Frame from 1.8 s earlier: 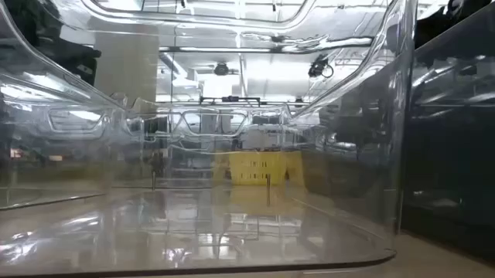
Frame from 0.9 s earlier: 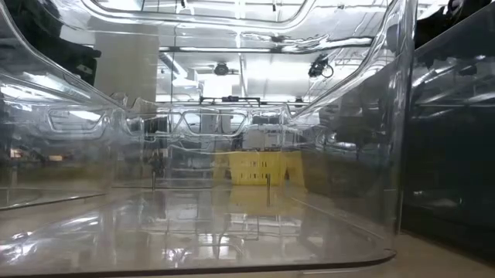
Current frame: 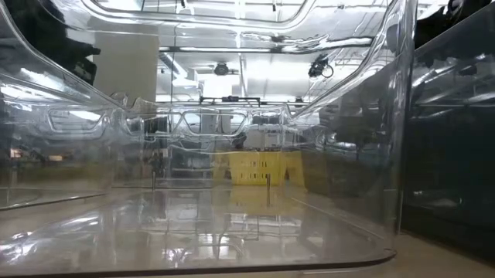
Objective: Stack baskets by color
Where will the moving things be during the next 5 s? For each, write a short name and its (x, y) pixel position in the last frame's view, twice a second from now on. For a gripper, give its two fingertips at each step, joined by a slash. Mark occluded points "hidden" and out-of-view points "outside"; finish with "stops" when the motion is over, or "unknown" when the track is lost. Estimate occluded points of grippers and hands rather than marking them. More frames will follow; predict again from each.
robot's left gripper: (96, 47)/(93, 44) (97, 41)/(95, 38) (65, 53)/(64, 51) (43, 71)/(42, 70) (30, 68)/(24, 64) (22, 81)/(5, 71) (52, 87)/(27, 81) (73, 102)/(49, 99) (75, 132)/(56, 131) (66, 146)/(56, 145) (42, 146)/(41, 146)

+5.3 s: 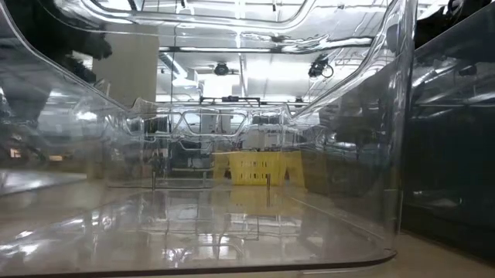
clear plastic bin: (43, 126) (43, 68) (59, 28) (90, 28) (125, 37) (156, 45) (155, 56) (142, 69) (144, 74) (145, 79) (146, 83)
clear plastic bin: (203, 133) (203, 133) (203, 133) (203, 133) (203, 133) (203, 133) (203, 133) (203, 133) (218, 151) stops
clear plastic bin: (162, 148) (162, 148) (162, 148) (162, 148) (162, 148) (162, 148) (162, 148) (152, 148) (145, 146) stops
robot's left gripper: (33, 129)/(33, 129) (36, 67)/(36, 67) (70, 18)/(70, 18) (121, 42)/(121, 41) (148, 58)/(148, 58) (186, 61)/(186, 61) (185, 73)/(184, 73) (177, 87)/(177, 87) (176, 97)/(176, 97) (182, 105)/(180, 103) (182, 106)/(179, 103)

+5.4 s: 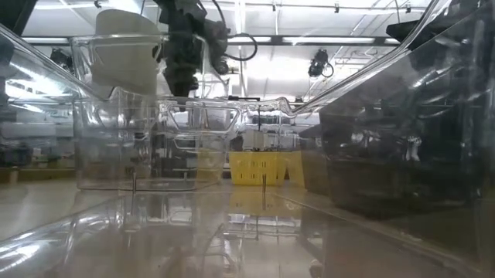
clear plastic bin: (147, 86) (148, 101) (149, 116) (150, 127) stops
clear plastic bin: (218, 154) (218, 154) (218, 154) (218, 154) (218, 154) (218, 154) (218, 154) (218, 154) (196, 121) (173, 88) (151, 54)
robot's left gripper: (182, 109)/(182, 109) (181, 114)/(181, 114) (186, 127)/(183, 124) (203, 100)/(200, 98) (217, 57)/(213, 55) (225, 40)/(225, 29) (248, 80)/(250, 72) (242, 133)/(242, 126) (232, 137)/(231, 136) (228, 130)/(228, 130) (238, 61)/(238, 61)

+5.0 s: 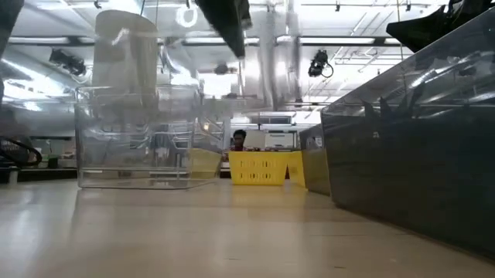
clear plastic bin: (151, 54) (135, 38) (120, 22) (131, 29) (143, 36) (150, 46) (150, 54) (151, 55) (145, 55) (141, 58) (144, 77)
robot's left gripper: (238, 61)/(238, 61) (218, 17)/(218, 17) (206, 30)/(206, 30) (210, 39)/(210, 39) (201, 64)/(201, 64) (198, 81)/(198, 81) (200, 81)/(200, 81) (201, 80)/(201, 80) (203, 80)/(203, 80) (201, 79)/(201, 79) (203, 95)/(203, 95)

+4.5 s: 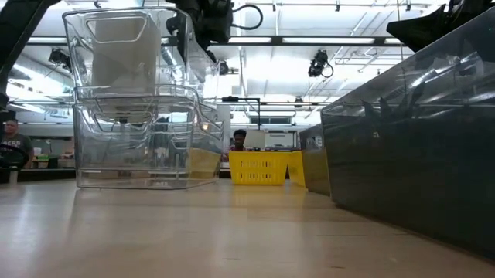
clear plastic bin: (141, 58) (144, 77) (145, 104) (145, 110) stops
robot's left gripper: (201, 79)/(201, 79) (203, 95)/(203, 95) (202, 99)/(200, 96) (222, 96)/(221, 92) (242, 38)/(239, 32) (253, 20)/(246, 11) (208, 13)/(195, 1) (155, 40)/(142, 30) (143, 39)/(132, 30) (140, 38)/(132, 30) (129, 51)/(122, 43)
robot's right gripper: (386, 30)/(385, 31) (386, 30)/(385, 31) (386, 29)/(386, 30) (386, 29)/(386, 30) (386, 29)/(386, 30) (387, 27)/(386, 28) (394, 12)/(393, 13) (395, 3)/(394, 5) (358, 42)/(358, 43) (330, 59)/(330, 60) (326, 86)/(327, 86)

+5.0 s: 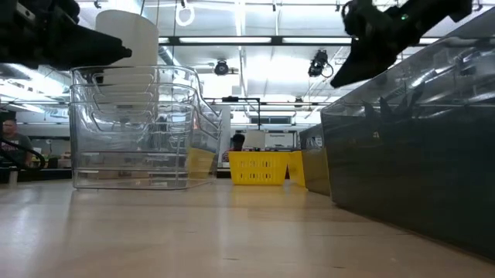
yellow plastic basket: (258, 168) (258, 168) (258, 168) (258, 168) (258, 168) (258, 168) (253, 168) (247, 168) stops
yellow plastic basket: (314, 169) (314, 169) (314, 169) (314, 169) (314, 169) (314, 169) (312, 169) (309, 168) (314, 158) (317, 124) (337, 105)
robot's left gripper: (129, 51)/(122, 43) (123, 49)/(117, 42) (118, 49)/(110, 42) (120, 43)/(114, 38) (119, 57)/(112, 49) stops
robot's right gripper: (326, 86)/(327, 86) (321, 86)/(323, 88) (325, 118)/(327, 119) (314, 130)/(316, 131) (298, 144)/(299, 143) (299, 158)/(299, 157) (303, 172)/(303, 170) (303, 171)/(303, 171) (307, 153)/(307, 153) (308, 117)/(308, 117) (333, 100)/(333, 100)

